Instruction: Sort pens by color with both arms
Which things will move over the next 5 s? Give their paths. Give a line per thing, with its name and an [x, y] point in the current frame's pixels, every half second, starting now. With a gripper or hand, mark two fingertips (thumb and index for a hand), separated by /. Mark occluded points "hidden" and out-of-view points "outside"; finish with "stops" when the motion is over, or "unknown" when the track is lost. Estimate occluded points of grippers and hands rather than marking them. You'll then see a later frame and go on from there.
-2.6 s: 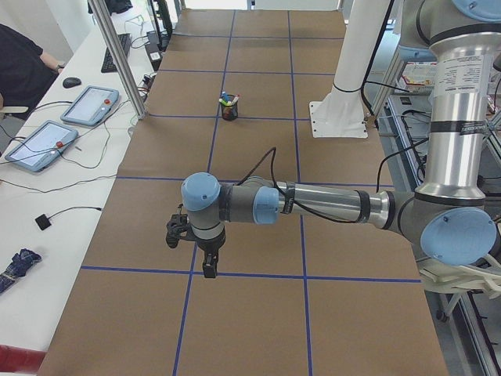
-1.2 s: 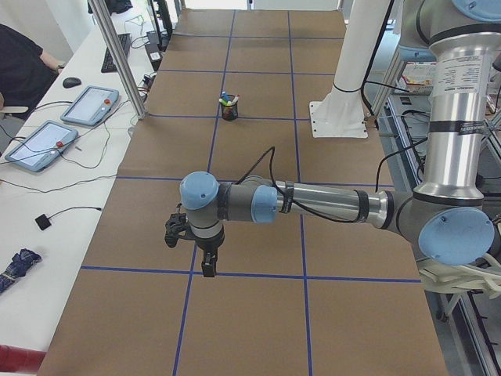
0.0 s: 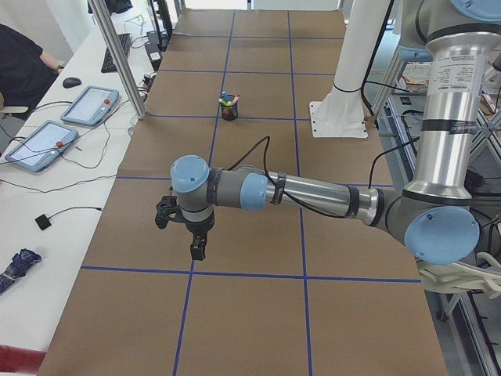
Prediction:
robot's left gripper: [202, 257]/[208, 230] [192, 242]/[202, 217] [186, 226]/[198, 203] [176, 199]/[190, 179] [185, 158]/[202, 143] [206, 120]/[221, 107] [208, 109]/[222, 97] stops
robot's right gripper: [250, 4]/outside [249, 4]/outside [248, 3]/outside [246, 3]/outside [246, 3]/outside [246, 3]/outside [244, 4]/[247, 1] [230, 16]/[236, 14] [223, 30]/[231, 28] [219, 40]/[229, 37] [216, 54]/[226, 49]

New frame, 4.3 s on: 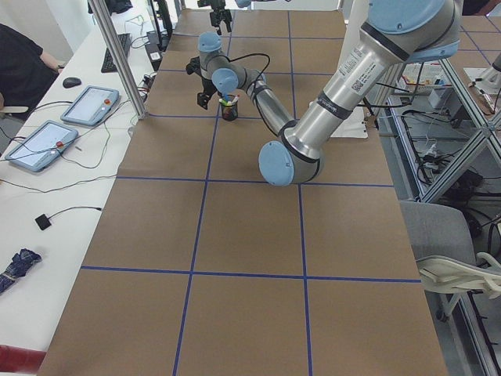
robot's right gripper: [221, 36]/[230, 33] [218, 48]/[228, 44] [215, 61]/[225, 56] [211, 76]/[221, 70] [216, 86]/[225, 78] [220, 91]/[228, 83] [220, 94]/[227, 87] [221, 96]/[227, 89] [224, 98]/[229, 93] [225, 97]/[227, 95] [222, 93]/[224, 92]

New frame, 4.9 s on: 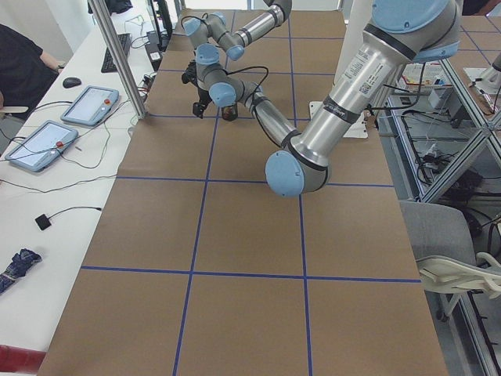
blue marker pen: hidden hidden hidden [185, 55] [177, 54] [167, 53] [170, 62] [177, 73] [181, 83] [183, 92] [187, 97]
robot's left gripper: [201, 117]/[215, 105] [201, 118]/[214, 106] [201, 120]/[215, 107] [202, 120]/[215, 108] [202, 121]/[215, 108] [202, 122]/[215, 109] [202, 127]/[214, 114] [200, 131]/[213, 118] [198, 135]/[210, 122] stops
robot's right gripper: [223, 94]/[224, 93] [219, 85]/[221, 84] [212, 66]/[214, 65] [195, 47]/[196, 47] [175, 44]/[176, 43] [171, 49]/[172, 48] [182, 63]/[183, 61] [186, 71]/[187, 70] [187, 80]/[188, 78] [192, 88]/[193, 86] [192, 92]/[194, 88]

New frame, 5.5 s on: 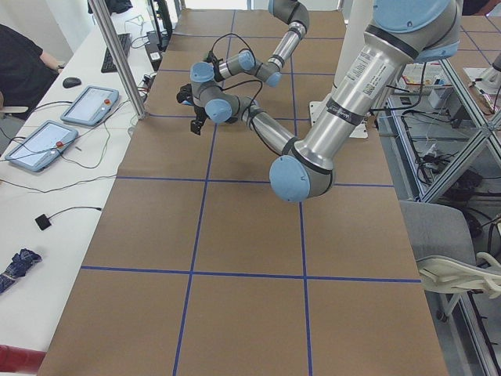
white marker with red cap: hidden hidden [231, 107] [231, 107] [231, 107] [231, 107] [231, 107] [231, 107] [234, 105] [239, 97] [223, 91]
hand (with wristwatch) on the right: [64, 64]/[63, 69] [64, 64]/[63, 69] [64, 64]/[63, 69] [64, 64]/[63, 69] [64, 64]/[63, 69] [64, 64]/[63, 69] [63, 66]/[63, 70] [60, 71]/[62, 73] [46, 62]/[47, 62] [14, 29]/[8, 28] [11, 26]/[6, 26]
robot's left gripper: [199, 133]/[211, 119] [203, 121]/[212, 106] [219, 103]/[224, 88] [227, 96]/[232, 83] [233, 101]/[237, 90] [236, 105]/[239, 96] [238, 106]/[240, 100] [239, 105]/[239, 102] [241, 101]/[241, 99] [255, 89]/[255, 87] [256, 83]/[256, 80]
robot's right gripper: [188, 89]/[191, 79] [175, 67]/[177, 59] [175, 47]/[178, 40] [181, 42]/[183, 35] stops

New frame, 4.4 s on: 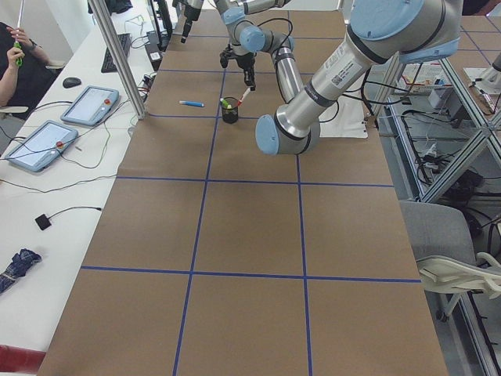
white marker with red cap: [243, 98] [227, 92] [210, 86] [195, 86] [179, 91] [176, 97] [180, 104] [181, 108] [183, 112] stops
hand (with wristwatch) on the right: [14, 30]/[8, 29] [12, 27]/[7, 26] [10, 23]/[5, 23] stops
robot's left gripper: [251, 93]/[252, 90] [259, 83]/[259, 81] [231, 81]/[232, 78] [198, 86]/[199, 84] [186, 92]/[186, 90] [189, 101]/[189, 99] [191, 105]/[192, 102] [190, 105]/[190, 103] [189, 108]/[191, 99] [182, 101]/[185, 88] [166, 100]/[170, 86]

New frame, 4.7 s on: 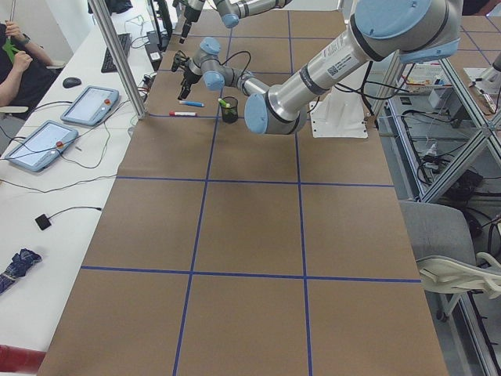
robot's left gripper: [176, 99]/[179, 86] [162, 103]/[167, 89] [152, 111]/[158, 96] [149, 120]/[155, 103] [152, 116]/[159, 98] [152, 111]/[160, 94] [153, 109]/[161, 92] stops
robot's right gripper: [181, 44]/[183, 39] [186, 51]/[187, 47] [199, 57]/[199, 52] [211, 65]/[211, 59] [214, 77]/[215, 70] [215, 90]/[215, 80] [222, 99]/[221, 89] [223, 101]/[222, 94] [223, 101]/[222, 96] [224, 103]/[223, 98] [224, 103]/[223, 100]

